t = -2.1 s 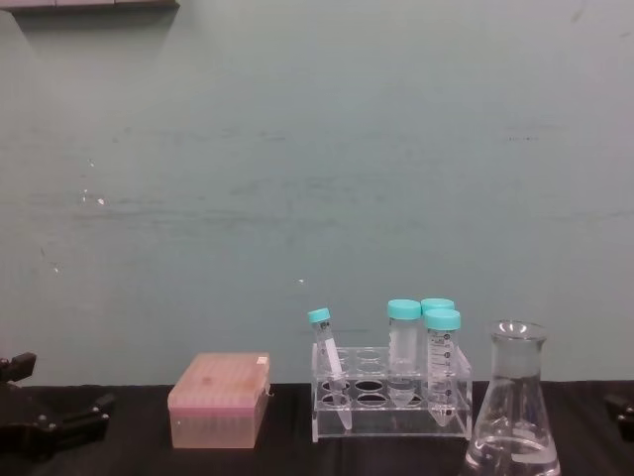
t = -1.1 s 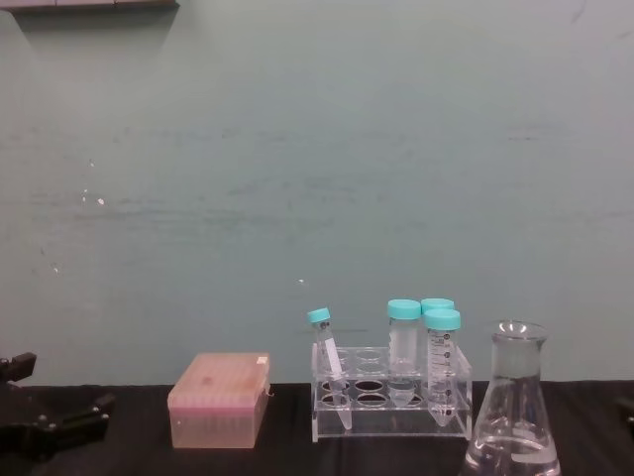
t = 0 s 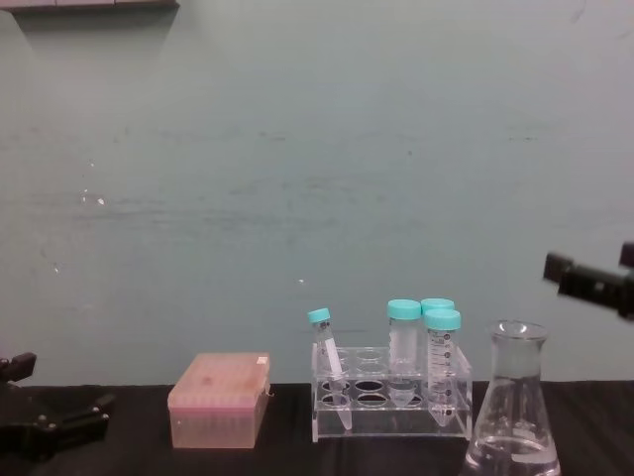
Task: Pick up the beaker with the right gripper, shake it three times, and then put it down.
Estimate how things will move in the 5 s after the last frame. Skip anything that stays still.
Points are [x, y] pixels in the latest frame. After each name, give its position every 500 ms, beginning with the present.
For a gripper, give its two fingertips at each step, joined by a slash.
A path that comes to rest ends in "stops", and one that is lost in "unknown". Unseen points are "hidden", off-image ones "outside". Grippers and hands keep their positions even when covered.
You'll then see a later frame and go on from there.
clear glass conical flask: [513, 412] [513, 412] [513, 412] [513, 412] [513, 412] [513, 412] [513, 412] [511, 412] [517, 404] [500, 389] [477, 372]
robot's right gripper: [547, 282]/[620, 268] [512, 351]/[581, 330] [492, 379]/[560, 351] [468, 385]/[534, 358] [451, 389]/[517, 360] [451, 389]/[516, 360] [463, 382]/[502, 365] [469, 380]/[498, 367] [479, 362]/[509, 350] [470, 328]/[500, 317] [488, 282]/[508, 306]

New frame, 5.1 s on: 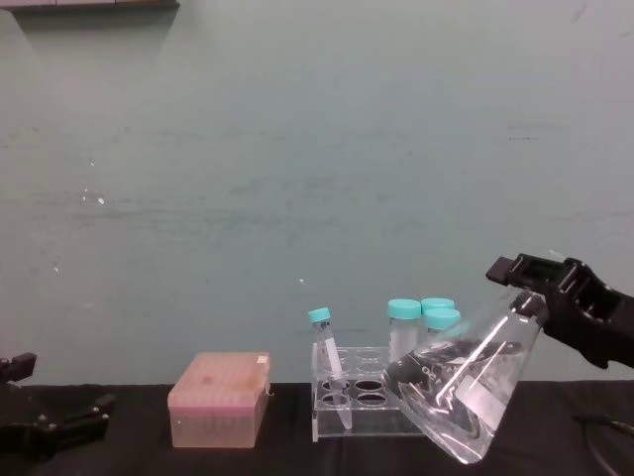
clear glass conical flask: [473, 369] [505, 357] [584, 311] [596, 306] [568, 349] [552, 380] [554, 389] [555, 389] [539, 388] [501, 381] [515, 371]
robot's right gripper: [491, 286]/[510, 312] [498, 292]/[523, 309] [517, 292]/[538, 256] [537, 298]/[553, 257] [506, 302]/[533, 278] [502, 324]/[531, 308] [503, 334]/[532, 318] [503, 334]/[532, 318] [502, 336]/[531, 319] [494, 288]/[516, 307] [496, 291]/[515, 317]

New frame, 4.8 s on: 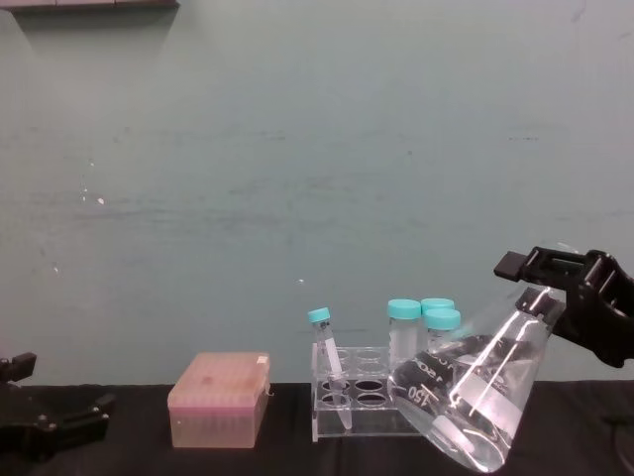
clear glass conical flask: [480, 372] [567, 369] [620, 332] [599, 347] [567, 365] [562, 365] [533, 358] [505, 347] [509, 329] [605, 337] [632, 322]
robot's right gripper: [499, 282]/[515, 310] [512, 311]/[541, 304] [564, 321]/[581, 280] [544, 296]/[573, 277] [524, 299]/[554, 290] [524, 302]/[553, 292] [523, 300]/[553, 291] [517, 254]/[537, 283] [521, 262]/[534, 299] [548, 282]/[578, 265] [582, 300]/[603, 262]

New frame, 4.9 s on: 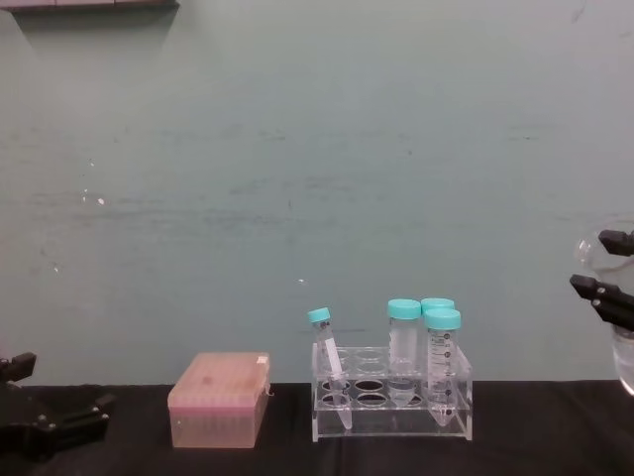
clear glass conical flask: [632, 319] [623, 332] [611, 346] [602, 356] [602, 355] [594, 379] [582, 391] [587, 391] [574, 395] [556, 400] [554, 397]
robot's right gripper: [580, 297]/[602, 261] [581, 278]/[610, 255] [566, 284]/[597, 276] [562, 289]/[594, 282] [563, 288]/[594, 281] [552, 306]/[584, 298] [542, 322]/[572, 316] [551, 336]/[581, 329] [540, 334]/[568, 327] [521, 346]/[549, 340] [521, 341]/[550, 335]

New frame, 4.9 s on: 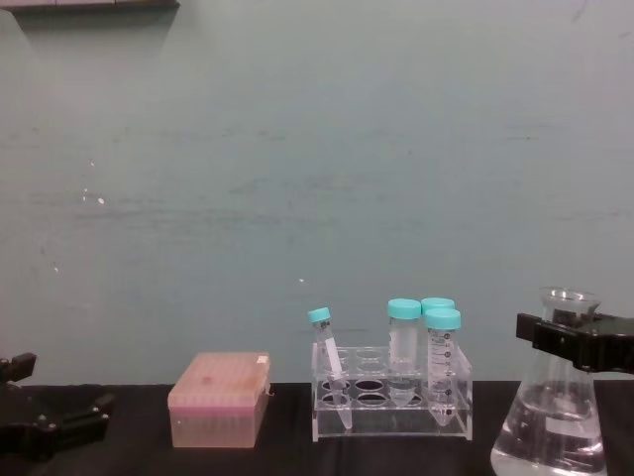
clear glass conical flask: [555, 397] [553, 399] [532, 405] [522, 407] [520, 408] [519, 409] stops
robot's right gripper: [521, 342]/[549, 336] [517, 344]/[546, 338] [498, 352]/[526, 346] [487, 358]/[514, 352] [484, 360]/[512, 354] [484, 365]/[511, 359] [482, 366]/[510, 360] [482, 366]/[510, 360] [474, 367]/[514, 357] [465, 370]/[526, 356] [474, 378]/[536, 363]

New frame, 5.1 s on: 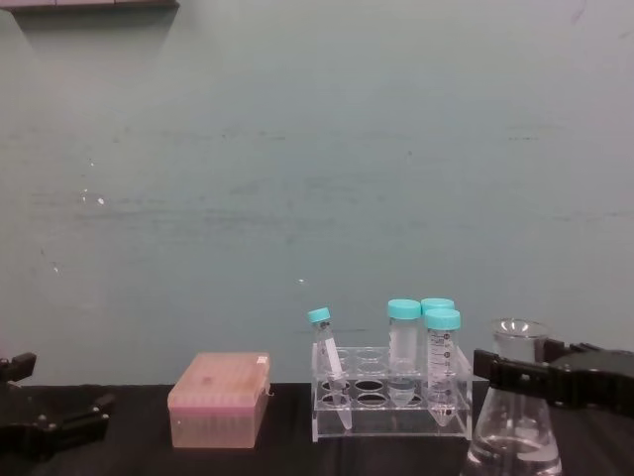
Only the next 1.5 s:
robot's right gripper: [476, 381]/[538, 366] [495, 275]/[559, 259] outside outside

